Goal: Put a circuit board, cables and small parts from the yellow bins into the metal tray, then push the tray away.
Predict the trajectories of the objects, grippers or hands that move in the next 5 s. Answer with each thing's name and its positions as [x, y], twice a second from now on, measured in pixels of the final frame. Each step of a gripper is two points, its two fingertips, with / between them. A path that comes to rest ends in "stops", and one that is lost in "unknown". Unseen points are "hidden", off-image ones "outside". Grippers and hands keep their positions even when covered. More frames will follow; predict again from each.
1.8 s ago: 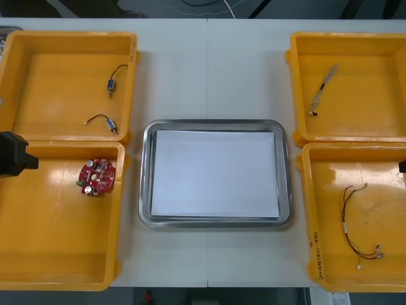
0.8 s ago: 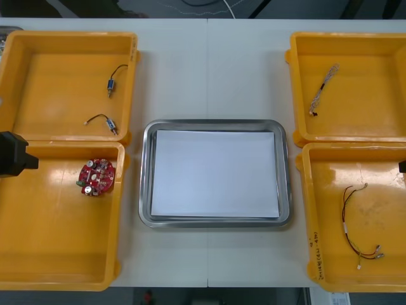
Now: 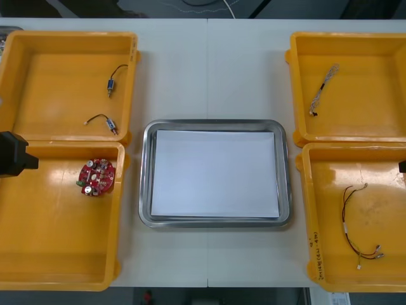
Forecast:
left gripper: [38, 168]/[38, 159] [38, 168]/[38, 159] [38, 172]/[38, 163] [38, 176]/[38, 167] [39, 181]/[40, 172] [55, 193]/[55, 184] [68, 188]/[69, 180] [81, 185]/[82, 175] [88, 188]/[90, 171] [90, 190]/[92, 171] [92, 191]/[94, 173]
right gripper: [400, 172]/[399, 163] [400, 172]/[399, 163] [400, 172]/[399, 163] [400, 172]/[399, 163] [399, 173]/[399, 165] [386, 198]/[385, 188] [370, 223]/[369, 214] [357, 231]/[356, 221] [346, 229]/[346, 219] [343, 230]/[342, 221] [344, 231]/[343, 223]

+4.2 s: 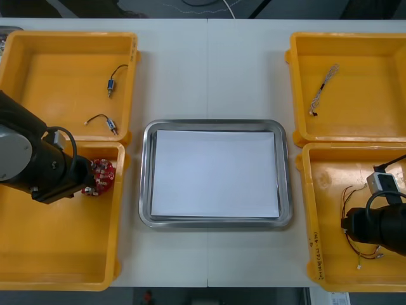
red round circuit board: [96, 177] [96, 177] [96, 177] [96, 178] [96, 178] [92, 177] [80, 173] [93, 165] [126, 167] [172, 176] [199, 184]
red, black and yellow cable: [357, 227] [358, 228] [358, 228] [368, 226] [386, 216] [405, 181] hidden [388, 167] stops
left gripper: [89, 189]/[91, 170] [91, 190]/[93, 172] [93, 191]/[94, 174] [93, 192]/[95, 176] [92, 192]/[94, 178] [86, 192]/[90, 177] [71, 190]/[76, 174] [80, 183]/[87, 166] [111, 184]/[119, 168] [157, 190]/[167, 176] [184, 197]/[195, 184]
right gripper: [342, 229]/[341, 219] [343, 230]/[343, 222] [344, 231]/[344, 225] [357, 229]/[357, 223] [380, 217]/[380, 211] [405, 184]/[404, 178] outside [388, 176]/[391, 170] stops

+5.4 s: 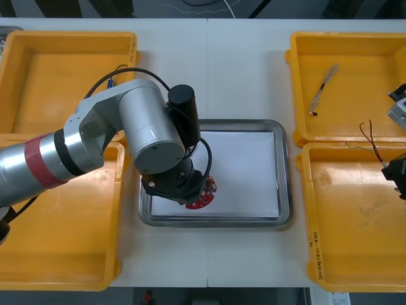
red round circuit board: [197, 190] [191, 189] [186, 187] stops
red, black and yellow cable: [386, 166] [385, 168] [384, 169] [376, 166] [341, 163] [288, 163] [262, 177] [247, 184] [240, 186] stops
left gripper: [182, 202]/[193, 189] [177, 201]/[188, 188] [171, 200]/[182, 186] [165, 198]/[179, 184] [145, 179]/[168, 177] [131, 148]/[158, 150] [111, 123]/[138, 119] [90, 111]/[116, 103] [79, 114]/[104, 106] [76, 118]/[101, 109] [84, 119]/[107, 109]
right gripper: [386, 175]/[388, 169] [385, 176]/[387, 170] [384, 177]/[386, 170] [376, 175]/[379, 168] [341, 171]/[344, 165] [288, 171]/[292, 164] [261, 187]/[264, 180] [245, 196]/[247, 190] [238, 199]/[241, 191] [236, 199]/[241, 185] [247, 188]/[255, 167]

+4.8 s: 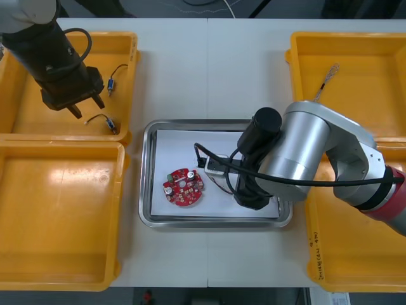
small blue solenoid with wire: [108, 123] [108, 123] [108, 123] [108, 123] [108, 123] [108, 123] [107, 122] [108, 115] [110, 103] [125, 103] [154, 121]
left gripper: [80, 118]/[103, 107] [90, 122]/[112, 111] [97, 127]/[118, 117] [101, 131]/[120, 121] [102, 132]/[120, 124] [106, 131]/[118, 125] [107, 129]/[116, 125] [107, 122]/[117, 118] [108, 109]/[119, 107] [122, 109]/[133, 107] [150, 125]/[161, 125]
right gripper: [239, 197]/[246, 177] [260, 173]/[268, 153] [296, 133]/[305, 113] [339, 94]/[350, 77] [363, 73]/[383, 64] [349, 65]/[376, 66] [334, 67]/[359, 74] [326, 75]/[348, 84] [316, 84]/[336, 94] [311, 91]/[330, 101] [316, 94]/[327, 101]

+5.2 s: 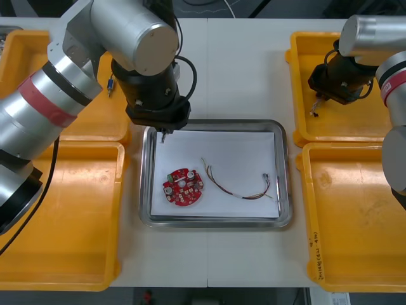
grey-white bundled cable: [324, 91] [332, 95] [355, 73] [372, 56] [375, 48] [354, 26] [310, 57] [278, 95] [252, 125] [239, 140] [242, 144]
small blue solenoid with wire: [164, 128] [174, 144] stops
left gripper: [160, 132]/[171, 132] [171, 147]/[180, 148] [170, 149]/[181, 150] [167, 150]/[182, 152] [160, 146]/[183, 150] [150, 123]/[176, 126] [136, 103]/[163, 103] [108, 95]/[134, 94] [87, 91]/[113, 90] [84, 88]/[108, 87] [84, 86]/[107, 83]
right gripper: [318, 96]/[325, 100] [329, 98]/[335, 100] [351, 76]/[358, 78] [367, 59]/[375, 61] [370, 51]/[379, 52] [353, 29]/[361, 30] [311, 58]/[316, 54] [279, 97]/[283, 91] [253, 128]/[256, 122] [242, 143]/[244, 136] [244, 150]/[247, 141]

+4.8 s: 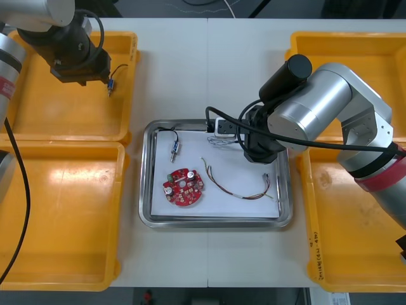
small blue solenoid with wire: [113, 82] [113, 82] [113, 82] [113, 82] [113, 82] [112, 82] [112, 82] [110, 80] [106, 74] [112, 73] [133, 83]
left gripper: [84, 85]/[107, 83] [85, 87]/[108, 84] [87, 88]/[109, 84] [91, 89]/[112, 85] [98, 88]/[116, 85] [101, 88]/[115, 85] [105, 88]/[115, 86] [104, 86]/[113, 84] [100, 81]/[109, 79] [105, 80]/[115, 79] [125, 88]/[134, 89]
right gripper: [244, 147]/[247, 141] [244, 153]/[248, 142] [244, 159]/[248, 142] [257, 150]/[262, 131] [277, 132]/[285, 112] [332, 149]/[336, 134] [387, 165]/[386, 156] [395, 183]/[394, 173] [394, 194]/[393, 185] [390, 198]/[389, 188] [389, 198]/[388, 188]

